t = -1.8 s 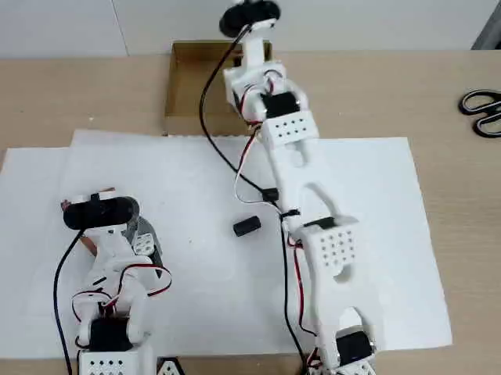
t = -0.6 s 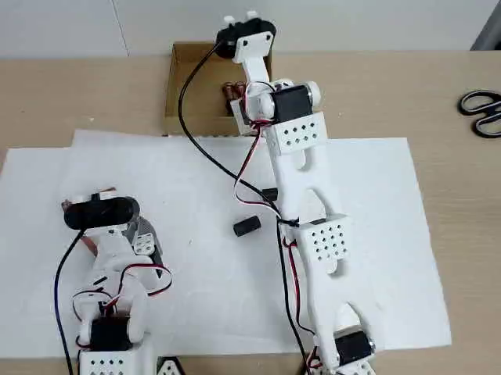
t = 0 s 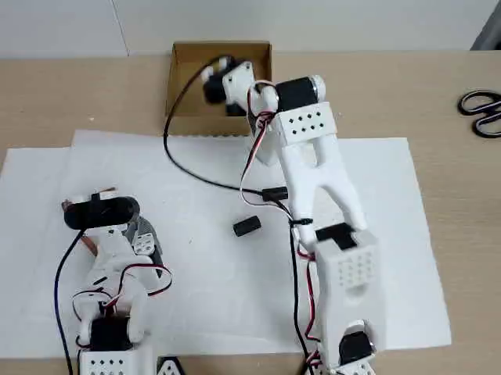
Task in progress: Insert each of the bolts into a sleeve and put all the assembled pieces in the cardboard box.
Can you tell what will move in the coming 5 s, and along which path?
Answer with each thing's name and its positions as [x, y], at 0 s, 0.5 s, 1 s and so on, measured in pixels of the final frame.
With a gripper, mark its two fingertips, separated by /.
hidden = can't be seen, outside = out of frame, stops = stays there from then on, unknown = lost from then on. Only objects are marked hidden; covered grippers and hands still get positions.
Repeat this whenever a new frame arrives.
black sleeve: [275, 194] [275, 194] [275, 194] [275, 191] [276, 178] [286, 167] [316, 172] [341, 208] [353, 218] [364, 229] [373, 237]
left gripper: [130, 216]/[137, 216] [130, 216]/[137, 216] [130, 216]/[137, 216] [130, 216]/[137, 216] [130, 216]/[137, 216] [130, 216]/[137, 216] [114, 200]/[130, 198] [92, 183]/[107, 177] [85, 193]/[93, 180] [77, 203]/[80, 184] [71, 211]/[69, 188]
right gripper: [261, 162]/[274, 148] [265, 176]/[273, 161] [270, 190]/[272, 174] [274, 199]/[272, 182] [273, 184]/[277, 171] [280, 170]/[291, 163] [308, 172]/[323, 171] [333, 207]/[350, 208] [345, 217]/[361, 218] [356, 226]/[373, 229] [366, 234]/[382, 237]

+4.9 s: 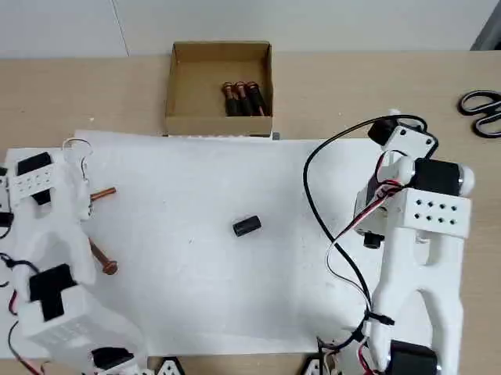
black sleeve: [373, 237] [373, 237] [373, 237] [373, 237] [373, 237] [373, 237] [376, 230] [366, 226] [356, 222] [353, 228] [353, 237]
copper bolt: [88, 198] [88, 198] [88, 198] [88, 198] [88, 198] [87, 202] [57, 170] [104, 137] [150, 104] [175, 125] [184, 174]
left gripper: [70, 211]/[69, 187] [72, 210]/[70, 189] [74, 210]/[71, 190] [76, 209]/[73, 191] [80, 205]/[77, 195] [78, 207]/[78, 198] [49, 175]/[49, 166] [96, 140]/[100, 134] [144, 106]/[152, 103] [170, 122]/[180, 120] [178, 163]/[190, 160]
right gripper: [366, 234]/[382, 237] [366, 234]/[382, 237] [366, 234]/[382, 237] [366, 234]/[382, 237] [366, 234]/[382, 237] [366, 234]/[382, 237] [367, 228]/[384, 232] [357, 226]/[374, 227] [348, 224]/[365, 222] [343, 230]/[362, 227] [338, 239]/[357, 235]

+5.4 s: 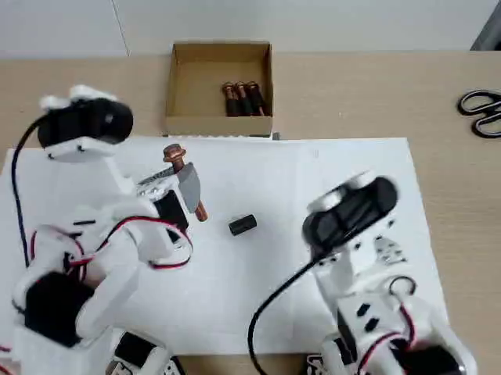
black sleeve: hidden hidden [281, 231] [257, 221] [246, 227] [246, 227] [246, 226] [246, 227] stops
copper bolt: [186, 181] [186, 186] [186, 191] [201, 196] [223, 208] [224, 208] [236, 218] [241, 223] [243, 227] [244, 232] [244, 232]
left gripper: [177, 167]/[191, 163] [175, 176]/[189, 170] [172, 184]/[188, 177] [188, 190]/[204, 183] [211, 198]/[226, 192] [212, 198]/[227, 193] [225, 207]/[242, 205] [230, 216]/[250, 224] [233, 224]/[255, 242] [211, 223]/[249, 241] [163, 212]/[177, 216]
right gripper: [319, 237]/[337, 230] [295, 237]/[313, 227] [271, 237]/[289, 224] [247, 226]/[264, 213] [236, 231]/[253, 218] [236, 231]/[253, 218] [238, 230]/[254, 217] [237, 231]/[253, 217] stops

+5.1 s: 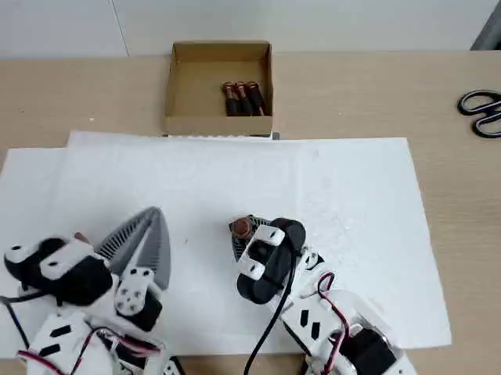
black sleeve: [243, 229] hidden hidden [293, 118] [258, 70] [240, 85] [193, 112] stops
copper bolt: [244, 232] hidden hidden [293, 115] [258, 66] [240, 81] [189, 108] stops
left gripper: [152, 209]/[160, 209] [133, 221]/[141, 221] [125, 230]/[133, 230] stops
right gripper: [234, 232]/[251, 217] [277, 235]/[294, 224] [299, 224]/[317, 217] [283, 120]/[301, 115] [249, 71]/[264, 68] [233, 87]/[247, 83] [229, 83]/[250, 78] [227, 112]/[245, 104] [226, 141]/[240, 129] [244, 195]/[242, 177] [245, 208]/[241, 189]

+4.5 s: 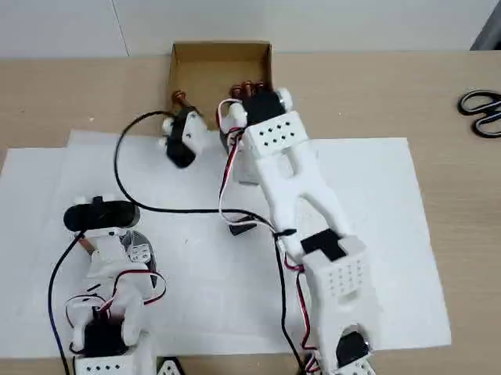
black sleeve: [243, 225] hidden hidden hidden hidden hidden hidden hidden hidden [345, 206] [349, 222]
left gripper: [126, 230]/[134, 230] [124, 231]/[132, 231] [122, 231]/[130, 231] [121, 231]/[128, 231] [121, 231]/[128, 231] [121, 231]/[128, 231] [121, 231]/[128, 231] [121, 232]/[128, 232] [119, 231]/[127, 231] [104, 222]/[113, 222] [79, 212]/[89, 211]
right gripper: [244, 195]/[242, 177] [245, 208]/[241, 189] [245, 221]/[239, 202] [246, 234]/[238, 214] [245, 232]/[239, 217] [244, 229]/[239, 215] [239, 220]/[236, 206] [250, 209]/[254, 195] [301, 200]/[312, 194] [336, 205]/[353, 205] [340, 221]/[357, 221]

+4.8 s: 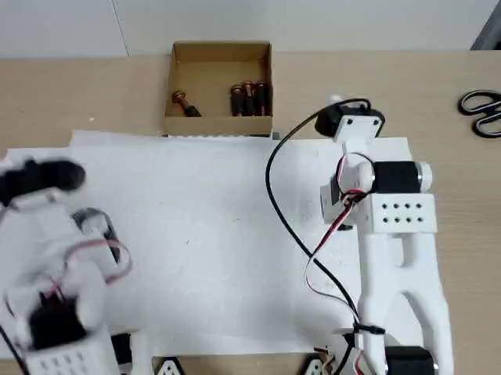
black sleeve: [345, 220] [354, 226] [364, 231] [366, 232] [366, 232] [366, 230] [366, 228] [366, 228] [366, 228] [367, 232] hidden
copper bolt: hidden hidden [95, 253] [95, 253] [95, 253] [95, 253] [95, 253] [95, 253] [95, 253] [92, 252] [71, 230]
left gripper: [83, 210]/[93, 209] [74, 214]/[82, 215] [64, 218]/[71, 222] [59, 220]/[67, 226] [67, 227]/[78, 227] [70, 237]/[85, 227] [80, 252]/[95, 237] [82, 257]/[97, 243] [87, 257]/[99, 245] [89, 255]/[97, 248] [68, 235]/[76, 227]
right gripper: [337, 219]/[353, 219] [346, 224]/[362, 225] [355, 230]/[372, 231] [357, 231]/[373, 232] [357, 231]/[373, 232] [357, 230]/[373, 230] [358, 227]/[374, 228] [358, 227]/[374, 228] [358, 227]/[374, 228] [359, 231]/[375, 232] [371, 231]/[387, 232]

